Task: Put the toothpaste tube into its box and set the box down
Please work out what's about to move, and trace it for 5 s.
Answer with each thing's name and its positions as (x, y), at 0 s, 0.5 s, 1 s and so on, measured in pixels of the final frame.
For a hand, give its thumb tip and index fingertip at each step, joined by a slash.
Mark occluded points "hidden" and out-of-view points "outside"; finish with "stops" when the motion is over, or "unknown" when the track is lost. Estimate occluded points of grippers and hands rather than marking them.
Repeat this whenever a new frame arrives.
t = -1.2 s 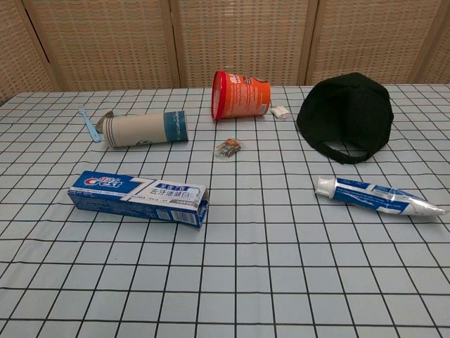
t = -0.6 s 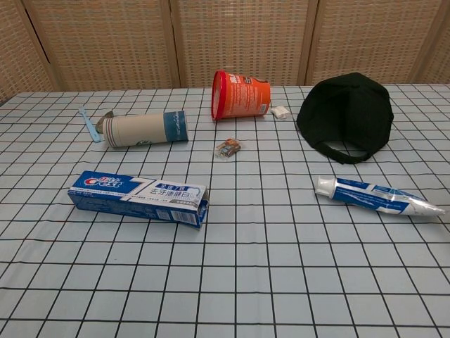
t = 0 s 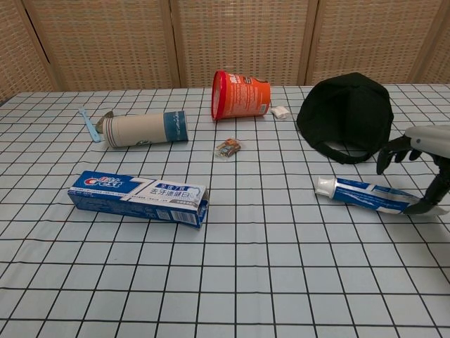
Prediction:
blue toothpaste box: (139, 198) (139, 198) (139, 198) (139, 198) (139, 198) (139, 198) (139, 198) (142, 191) (158, 159) (185, 117) (201, 116)
blue and white toothpaste tube: (378, 196) (378, 196) (384, 199) (391, 193) (401, 182) (410, 176) (414, 177) (415, 174) (412, 143) (401, 65) (383, 5)
left robot hand: outside outside outside outside (60, 201)/(116, 120) (103, 213)/(155, 153) (116, 215)/(158, 171) (123, 206)/(151, 169) (142, 178)/(156, 142) (170, 145)/(175, 106) (187, 144)/(190, 105)
right robot hand: (404, 212)/(380, 173) (377, 208)/(358, 175) (386, 212)/(374, 183) (397, 203)/(393, 180) (415, 190)/(413, 169) (426, 186)/(426, 163) (430, 186)/(430, 163) (432, 182)/(433, 160) (430, 151)/(431, 128) (425, 73)/(427, 50) outside

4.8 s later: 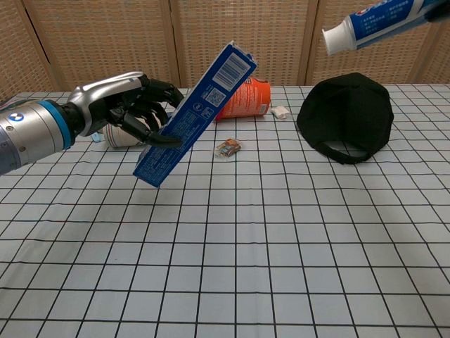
blue toothpaste box: (195, 115) (209, 115) (221, 112) (237, 105) (255, 98) (269, 91) (279, 80) (281, 66) (239, 30) (210, 61) (137, 146)
blue and white toothpaste tube: (394, 13) (372, 2) (364, 8) (360, 18) (353, 26) (333, 41) (319, 41) hidden hidden hidden hidden
left robot hand: (181, 143)/(184, 104) (193, 144)/(197, 105) (203, 142)/(208, 100) (217, 137)/(222, 95) (232, 130)/(237, 86) (243, 125)/(248, 80) (255, 118)/(255, 76) (255, 101)/(251, 58) (238, 46)/(228, 11) (188, 90)/(188, 48) (124, 161)/(134, 125)
right robot hand: (425, 17)/(430, 0) outside outside (393, 16)/(398, 0) (387, 24)/(393, 0) (369, 32)/(361, 2) (368, 11)/(366, 0) outside outside outside outside

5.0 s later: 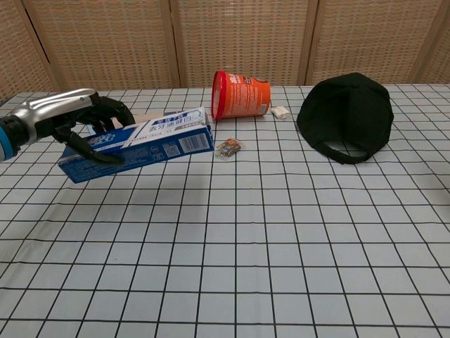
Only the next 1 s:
blue toothpaste box: (137, 146) (140, 185) (140, 194)
left robot hand: (124, 161)/(134, 125) (127, 199)/(142, 165) (122, 171)/(142, 94)

